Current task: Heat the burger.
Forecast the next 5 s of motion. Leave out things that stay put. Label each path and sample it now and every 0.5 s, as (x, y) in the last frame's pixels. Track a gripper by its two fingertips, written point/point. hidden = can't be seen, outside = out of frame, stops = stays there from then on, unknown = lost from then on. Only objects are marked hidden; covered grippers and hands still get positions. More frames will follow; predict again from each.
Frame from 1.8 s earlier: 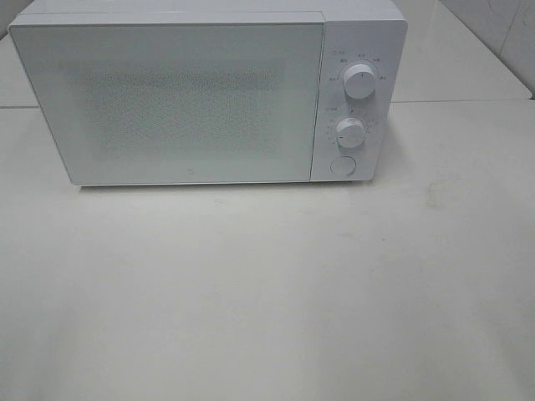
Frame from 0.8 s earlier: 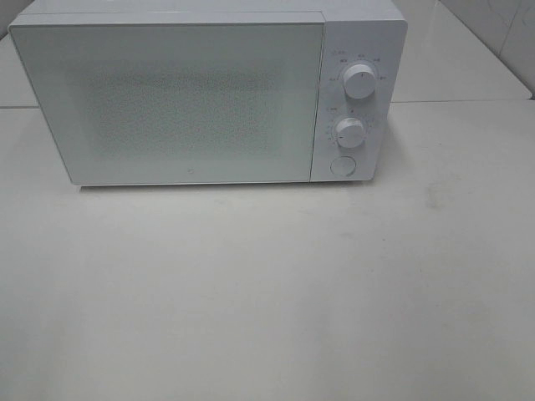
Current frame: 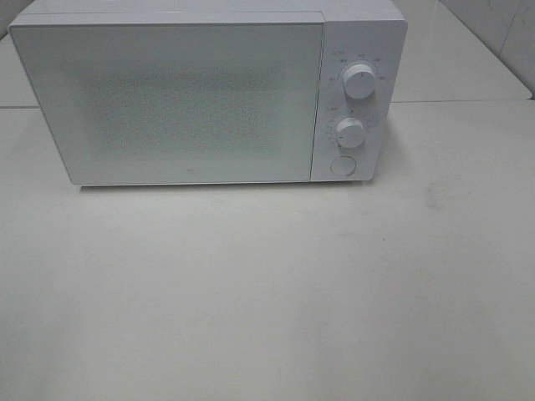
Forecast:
black robot gripper: outside outside outside outside (520, 107)/(525, 107) (518, 144)/(523, 144) (451, 177)/(456, 177) (398, 174)/(403, 174) (356, 171)/(361, 171) stops

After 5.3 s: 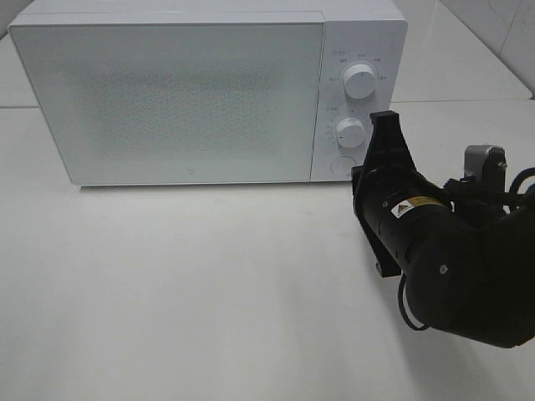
white microwave door: (174, 103) (174, 103) (174, 103) (174, 103) (174, 103) (174, 103) (174, 103) (174, 106) (173, 113) (143, 153) (111, 177)
black robot gripper: (361, 170)/(361, 175) (353, 188)/(353, 193) (350, 183)/(350, 188) (344, 174)/(344, 179) (337, 169)/(337, 174) (337, 166)/(337, 171) (339, 162)/(339, 167) stops

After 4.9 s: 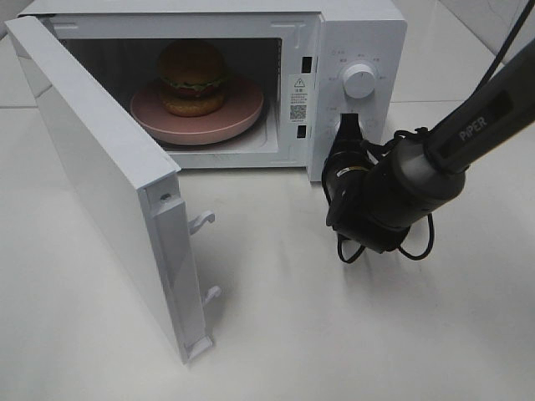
black robot gripper: (339, 160)/(339, 165) (338, 157)/(338, 162) (336, 164)/(338, 170) (320, 181)/(326, 188) (321, 203)/(329, 210) (342, 208)/(351, 218) (363, 213)/(374, 224) (363, 211)/(368, 223) (364, 175)/(368, 200) (339, 167)/(343, 209) (307, 153)/(312, 202)

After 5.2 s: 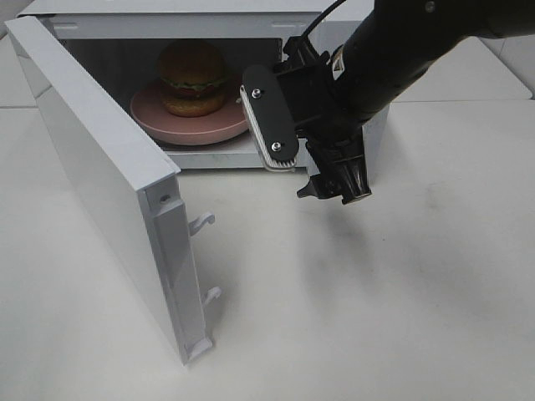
pink plate: (197, 109) (197, 109) (197, 109) (197, 109) (197, 109) (197, 109) (197, 109) (200, 108) (197, 111) (194, 119) (198, 127)
burger: (193, 79) (193, 79) (193, 79) (193, 79) (193, 79) (193, 79) (194, 79) (201, 77) (202, 80) (199, 86) (202, 93)
black robot gripper: (293, 146)/(298, 195) (262, 131)/(265, 178) (234, 123)/(236, 170) (214, 120)/(216, 165) (203, 117)/(205, 161) (203, 116)/(205, 158) (209, 123)/(211, 149) (210, 130)/(211, 139) (209, 134)/(210, 142) (210, 142)/(211, 150) (217, 149)/(218, 157)

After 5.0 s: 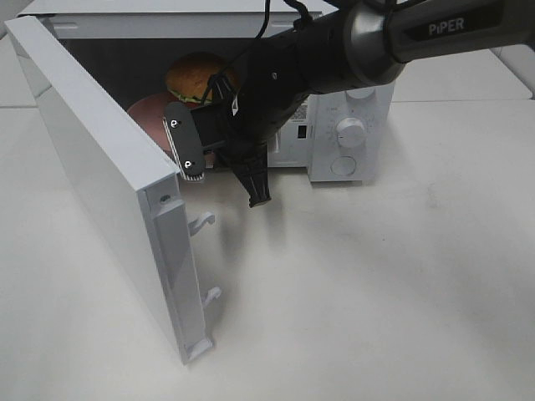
pink plate: (198, 127) (201, 127) (206, 131) (228, 149) (256, 165) (290, 181) (323, 196) (382, 193) (473, 185) (525, 188) (533, 203)
burger: (202, 93) (200, 89) (201, 91) (225, 107) (255, 119) (289, 128) (323, 138) (382, 133) (475, 130) hidden hidden
black robot gripper: (217, 149)/(218, 157) (230, 148)/(231, 156) (243, 151)/(244, 160) (271, 169)/(272, 178) (303, 193)/(304, 203) (336, 220)/(340, 231) (369, 248)/(375, 259) (422, 253)/(428, 267) (500, 250)/(503, 264) (533, 253)/(533, 266) (533, 238)/(533, 251)

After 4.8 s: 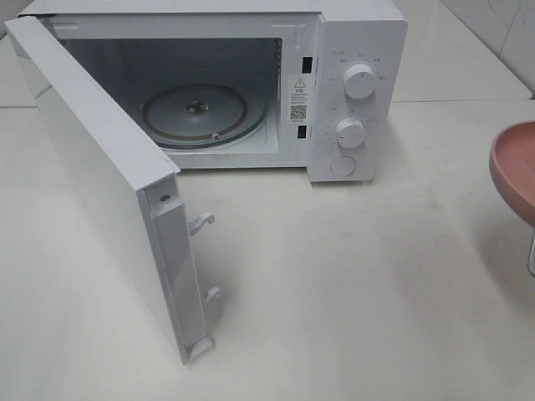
pink plate: (533, 190) (533, 209) hidden hidden hidden hidden hidden hidden (533, 294) stops
black robot gripper: (533, 255)/(533, 267) (533, 239)/(533, 252) (533, 263)/(533, 276) (533, 285)/(533, 297) (531, 297)/(533, 309) (531, 293)/(528, 316) (532, 285)/(520, 323) (533, 272)/(519, 312) (533, 263)/(531, 305) outside outside

